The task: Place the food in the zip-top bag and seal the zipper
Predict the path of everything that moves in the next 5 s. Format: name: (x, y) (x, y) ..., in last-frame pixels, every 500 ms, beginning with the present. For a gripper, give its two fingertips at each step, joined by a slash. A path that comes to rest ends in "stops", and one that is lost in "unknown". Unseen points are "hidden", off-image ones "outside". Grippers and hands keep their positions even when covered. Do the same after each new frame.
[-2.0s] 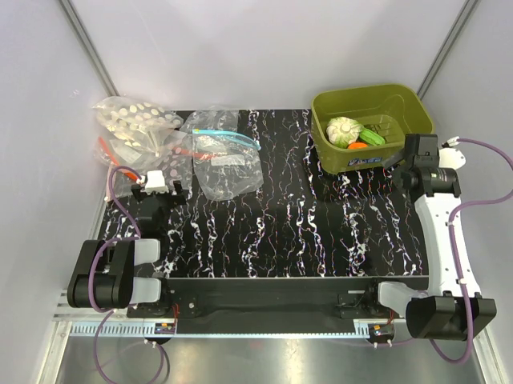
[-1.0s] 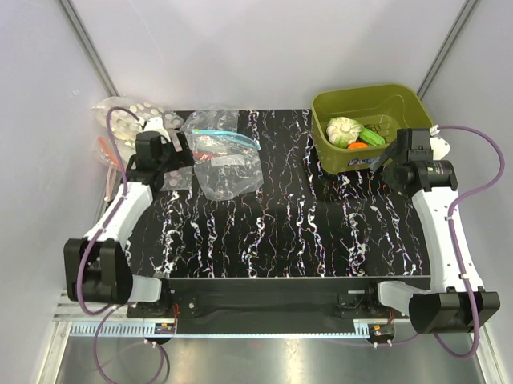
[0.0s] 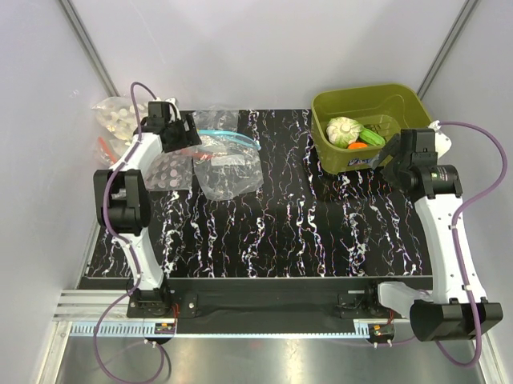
clear zip-top bag with blue zipper: (228, 163) (236, 165) (250, 169) (245, 185) (233, 204) (233, 204) (233, 204) (233, 204) (234, 202) (239, 179) (243, 174)
robot's left gripper: (181, 147)/(200, 142) (196, 143)/(202, 141) (214, 145)/(214, 145) (228, 158)/(228, 158) (209, 185)/(233, 187) (181, 183)/(203, 179) (191, 176)/(206, 173) (199, 186)/(214, 182) (208, 190)/(208, 190) (218, 165)/(218, 165) (229, 169)/(229, 169)
robot's right gripper: (376, 165)/(401, 185) (375, 163)/(399, 183) (366, 160)/(390, 178) (355, 159)/(377, 174) (310, 163)/(330, 174) (291, 162)/(313, 170) (293, 162)/(315, 170) (296, 164)/(318, 172) (297, 165)/(319, 172) (286, 161)/(305, 168) (276, 155)/(290, 162)

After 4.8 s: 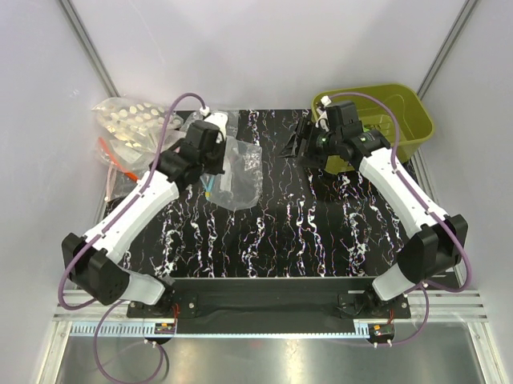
clear zip-top bag with blue zipper: (236, 173) (251, 174) (267, 176) (271, 174) (270, 177) (267, 172) (269, 172) (270, 171) (264, 170) (259, 173) (254, 175)
robot's left gripper: (220, 162)/(220, 162) (236, 171)/(236, 171) (255, 165)/(255, 165) (271, 164)/(271, 164) (264, 160)/(278, 168) (222, 145)/(248, 148) (225, 161)/(253, 163) (227, 154)/(255, 153) (245, 152)/(245, 152) (227, 143)/(227, 143) (236, 150)/(236, 150)
robot's right gripper: (280, 155)/(297, 163) (272, 154)/(285, 161) (267, 149)/(280, 156) (268, 145)/(282, 153) (279, 151)/(279, 151) (279, 158)/(279, 158) (279, 157)/(279, 157) (278, 155)/(278, 155) (275, 153)/(275, 153) (272, 156)/(272, 156) (269, 160)/(279, 163)

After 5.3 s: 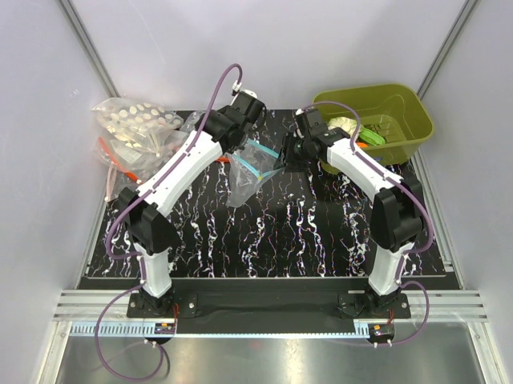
clear zip-top bag with blue zipper: (252, 171) (253, 172) (254, 178) (251, 181) (247, 182) (246, 180) (249, 178) (255, 174) (251, 173) (246, 176) (247, 179)
white cauliflower with green leaves: (343, 132) (343, 132) (343, 132) (343, 132) (340, 131) (338, 128) (348, 114) (296, 142) (273, 169) (262, 178) (259, 178)
robot's left gripper: (227, 141)/(227, 141) (240, 143)/(240, 143) (251, 151)/(251, 151) (254, 157)/(254, 157) (254, 159)/(254, 159) (250, 158)/(250, 158) (251, 154)/(251, 154) (255, 150)/(255, 150) (259, 150)/(259, 150) (265, 160)/(265, 160) (274, 155)/(274, 155)
robot's right gripper: (276, 168)/(286, 170) (276, 160)/(297, 165) (320, 120)/(339, 133) (341, 115)/(360, 129) (343, 121)/(362, 135) (340, 123)/(348, 130) (352, 105)/(363, 113) (302, 132)/(313, 138) (272, 161)/(285, 164) (264, 169)/(276, 175) (263, 163)/(274, 170)

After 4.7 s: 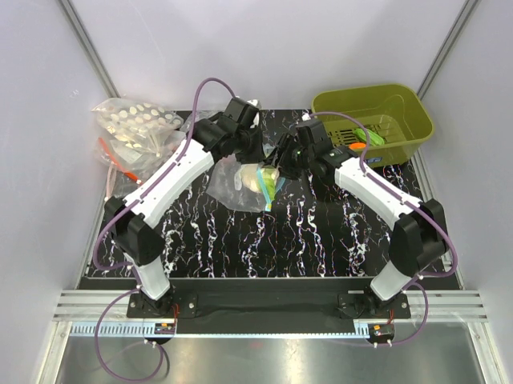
clear zip-top bag with blue zipper: (244, 181) (248, 178) (285, 187) (256, 179) (250, 178) (247, 179) (244, 178) (240, 177) (240, 178) (245, 178) (268, 176)
white cauliflower with green leaves: (260, 178) (259, 178) (287, 199) (240, 193) (236, 194) (235, 194) (234, 193) (233, 193) (233, 193) (234, 195) (259, 200)
green cucumber: (370, 136) (370, 136) (370, 136) hidden (370, 136) (336, 165) (336, 166) (338, 164) (343, 159) (347, 137) (301, 135)
orange fruit: (358, 150) (358, 150) (358, 150) (358, 150) (358, 150) (350, 184) (349, 185) (347, 185) (342, 187) stops
olive green plastic basket: (370, 127) (370, 127) (370, 127) (370, 127) (370, 127) (356, 155) (356, 157) (355, 157) stops
small red tomatoes with leaves: (373, 130) (373, 130) (373, 130) hidden hidden (371, 174) (372, 175) (371, 175) (369, 173) (368, 172) hidden
robot's left gripper: (266, 161)/(266, 161) (282, 156)/(282, 156) (274, 156)/(274, 156) (256, 163)/(256, 163) (244, 163)/(244, 163) (241, 168)/(241, 168) (241, 164)/(241, 164) (233, 162)/(233, 162) (228, 173)/(228, 173) (241, 169)/(241, 169) (256, 156)/(256, 156)
robot's right gripper: (263, 165)/(274, 172) (262, 164)/(276, 171) (282, 164)/(300, 168) (320, 123)/(332, 129) (328, 141)/(336, 145) (332, 182)/(344, 186) (331, 164)/(355, 175) (328, 155)/(347, 169) (334, 168)/(344, 175) (343, 131)/(355, 138) (284, 143)/(295, 144)

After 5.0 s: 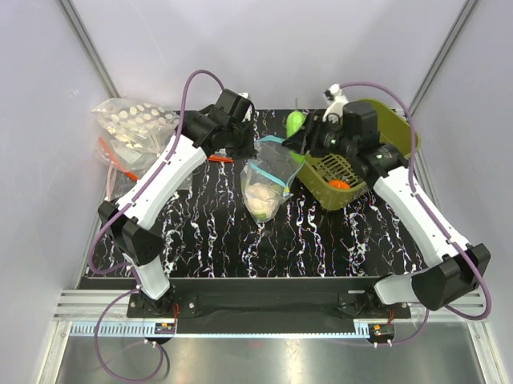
clear zip-top bag with blue zipper: (270, 176) (271, 178) (273, 182) (268, 178) (260, 177) (249, 178) (247, 182) (247, 182) (242, 194) stops
white cauliflower with green leaves: (261, 201) (263, 200) (264, 202) (261, 202) (260, 202) (259, 201) (257, 202) (257, 202) (251, 208) stops
green cucumber: (296, 137) (280, 155) (268, 202) (263, 202) (256, 203) (247, 202) (246, 202) (247, 203) (241, 207) stops
orange fruit: (338, 188) (338, 188) (338, 188) (338, 188) (338, 188) (338, 188) (338, 188) (338, 188) (322, 202) (319, 206) (315, 207)
olive green plastic basket: (354, 154) (354, 154) (354, 154) (354, 154) (354, 154) (354, 154) (354, 154) (354, 154) (324, 172) stops
small red tomatoes with leaves: hidden hidden hidden (368, 172) (368, 172) (368, 172) (368, 172) (368, 172) (348, 189) stops
robot's left gripper: (256, 156)/(256, 156) (263, 154)/(263, 154) (263, 158)/(263, 158) (255, 158)/(255, 158) (242, 157)/(242, 157) (228, 154)/(228, 154) (225, 164)/(225, 164) (224, 165)/(224, 165) (228, 172)/(228, 172) stops
robot's right gripper: (284, 143)/(295, 144) (267, 172)/(277, 172) (265, 170)/(285, 170) (326, 142)/(353, 151) (329, 166)/(354, 176) (325, 172)/(348, 181) (340, 170)/(345, 173) (333, 152)/(347, 160) (298, 201)/(316, 205) (309, 186)/(335, 193) (305, 204)/(329, 208)

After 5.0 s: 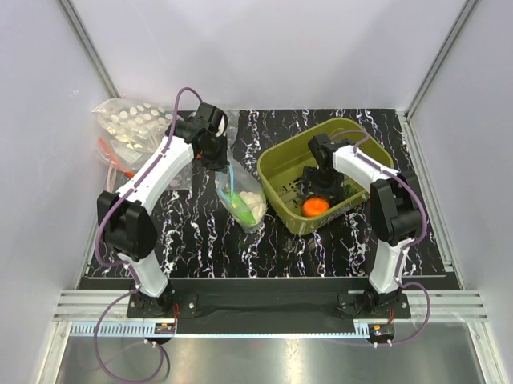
clear zip-top bag with blue zipper: (240, 194) (240, 194) (248, 190) (245, 196) (246, 200) (242, 193) (224, 193) (222, 190) (222, 188) (224, 191) (229, 193)
white cauliflower with green leaves: (250, 208) (250, 208) (249, 210) (234, 214) (236, 217) (235, 218) (230, 218) stops
green cucumber: (240, 208) (240, 208) (248, 214) (234, 218) (238, 222) (233, 219) (221, 216) (219, 211) (217, 213) (220, 215) (228, 218)
orange fruit: (315, 207) (312, 187) (309, 160) (280, 166) (253, 190) (251, 206) (236, 202) (233, 193) (234, 195) (234, 196) (238, 197)
olive green plastic basket: (322, 175) (321, 174) (321, 174) (321, 174) (321, 174) (321, 174) (321, 174) (320, 174) (323, 177) (330, 165) (323, 169)
small red tomatoes with leaves: (347, 192) (346, 191) (346, 191) (346, 191) hidden (346, 191) (346, 191) (345, 190) (352, 184) (355, 166) (339, 164)
robot's left gripper: (226, 171)/(226, 171) (225, 171)/(225, 171) (234, 172)/(234, 172) (238, 171)/(238, 171) (239, 176)/(239, 176) (229, 170)/(229, 170) (209, 172)/(209, 172) (203, 160)/(203, 160) (201, 158)/(201, 158) (206, 162)/(206, 162) (210, 170)/(210, 170)
robot's right gripper: (305, 204)/(328, 208) (302, 180)/(324, 186) (298, 150)/(319, 155) (270, 155)/(283, 154) (242, 179)/(258, 178) (267, 151)/(290, 152) (351, 166)/(378, 180) (352, 181)/(369, 192) (374, 178)/(374, 178) (370, 157)/(370, 157) (353, 153)/(353, 153)

